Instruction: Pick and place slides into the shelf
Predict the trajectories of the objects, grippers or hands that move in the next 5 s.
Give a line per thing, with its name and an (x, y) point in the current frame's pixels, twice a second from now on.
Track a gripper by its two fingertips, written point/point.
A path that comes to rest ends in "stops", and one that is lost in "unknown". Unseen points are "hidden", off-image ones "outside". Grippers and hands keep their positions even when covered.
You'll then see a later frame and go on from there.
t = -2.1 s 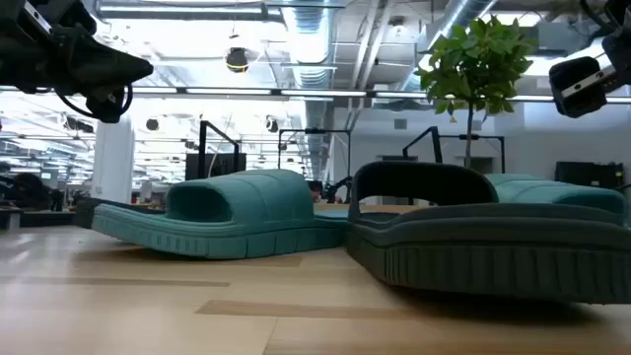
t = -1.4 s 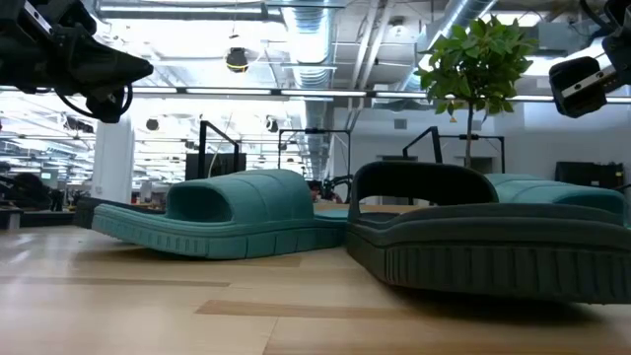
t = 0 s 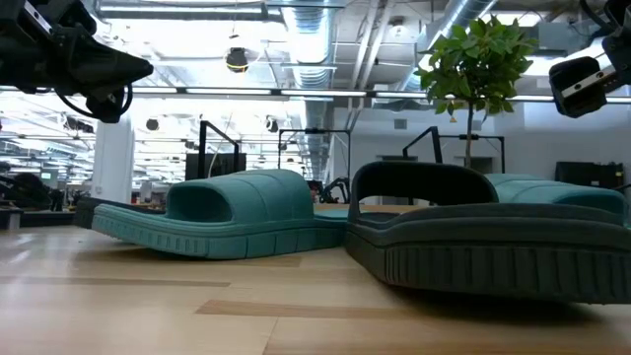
robot's left gripper: (153, 70)/(153, 70) (153, 70)/(153, 70) (153, 70)/(153, 70) (152, 68)/(152, 68) (129, 10)/(129, 10) outside outside (155, 16)/(155, 16) (140, 66)/(140, 66) (162, 66)/(152, 65) (114, 118)/(83, 118)

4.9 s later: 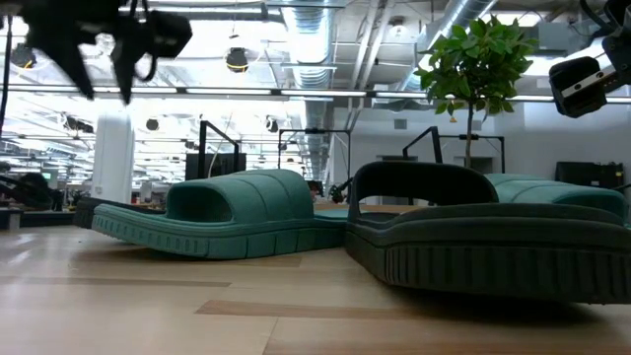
black slide sandal: (175, 212) (175, 212) (175, 212) (173, 214) (172, 214) (172, 214) (172, 214) (176, 211) (196, 192) (229, 148) (252, 112)
robot's left gripper: (126, 105)/(96, 105) (114, 159)/(81, 161) (113, 182)/(80, 185) (97, 213)/(62, 217) (104, 227)/(69, 233) (100, 247)/(66, 255) (90, 258)/(80, 261) (96, 244)/(92, 245) (149, 199)/(147, 200) (194, 138)/(193, 138) (251, 97)/(251, 97)

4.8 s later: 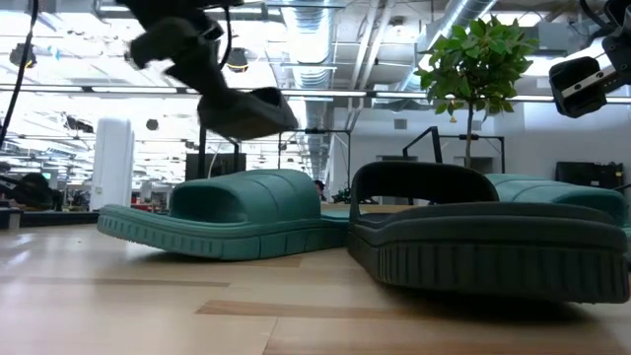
black slide sandal: (247, 114) (259, 108) (265, 134) (253, 177) (247, 180) (241, 183) (236, 186) stops
robot's left gripper: (235, 106)/(235, 106) (259, 103)/(259, 103) (268, 132)/(268, 133) (259, 176)/(259, 176) (241, 179)/(241, 179) (235, 180)/(235, 180) (234, 183)/(234, 183) (234, 182)/(234, 185) (233, 181)/(233, 186) (228, 181)/(227, 188) (230, 171)/(226, 175)

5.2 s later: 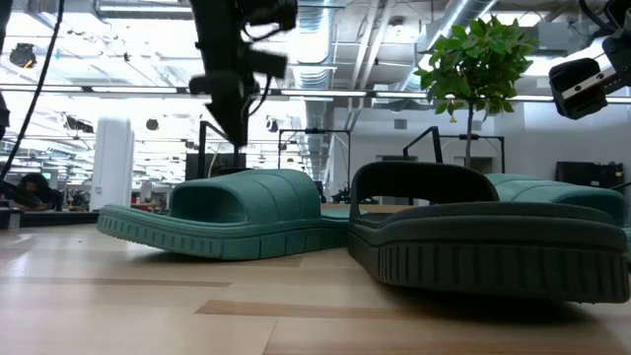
robot's left gripper: (244, 145)/(241, 148) (246, 46)/(247, 39) outside (203, 37)/(203, 15) (167, 71)/(162, 45) (147, 119)/(144, 97) (142, 55)/(127, 27) (127, 22)/outside (135, 30)/outside (143, 37)/(127, 7) (145, 41)/(130, 11)

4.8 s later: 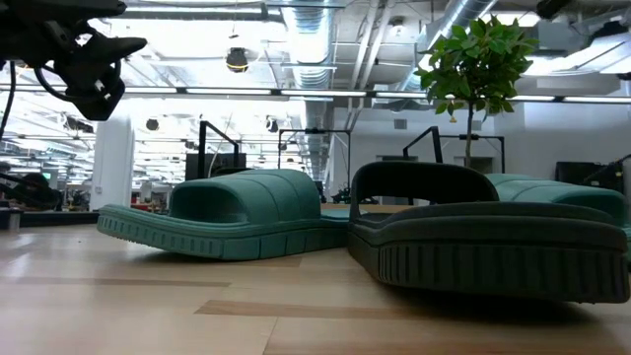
robot's left gripper: (145, 39)/(130, 9) (144, 41)/(129, 11) (136, 34)/(118, 1) (119, 46)/(96, 13) (91, 50)/(60, 15) (81, 62)/(48, 27) (80, 63)/(46, 29) (80, 65)/(46, 31) (80, 66)/(46, 32) (80, 66)/(46, 32) (74, 65)/(38, 29)
robot's right gripper: outside outside outside outside outside/(573, 57) (510, 125)/(480, 171) (511, 141)/(481, 180) (587, 115)/(529, 168) (527, 159)/(490, 187) (569, 150)/(515, 181) outside/(548, 327)

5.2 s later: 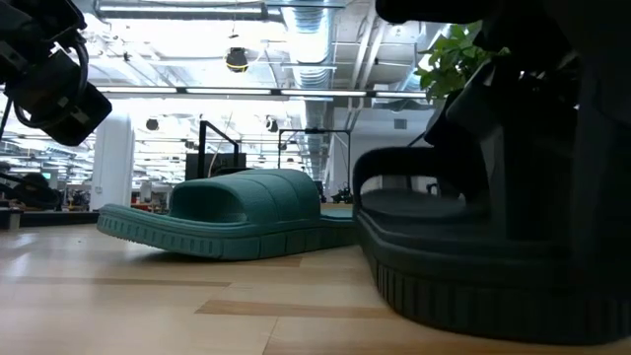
black slide sandal: (492, 249) (492, 250) (493, 252) (485, 227) (470, 183) (445, 113) (416, 108) (397, 67) (358, 79) (321, 90) (304, 95)
robot's left gripper: (73, 67)/(38, 32) (72, 69)/(37, 34) (85, 81)/(55, 49) (83, 87)/(53, 56) (82, 88)/(55, 54) (67, 157)/(40, 136) (48, 218)/(21, 209) (44, 226)/(18, 219) stops
robot's right gripper: outside/(535, 341) (528, 342)/(493, 331) (523, 324)/(522, 323) (530, 224)/(530, 224) (518, 116)/(518, 116) outside outside outside outside (311, 37)/(311, 37) (296, 58)/(296, 58)

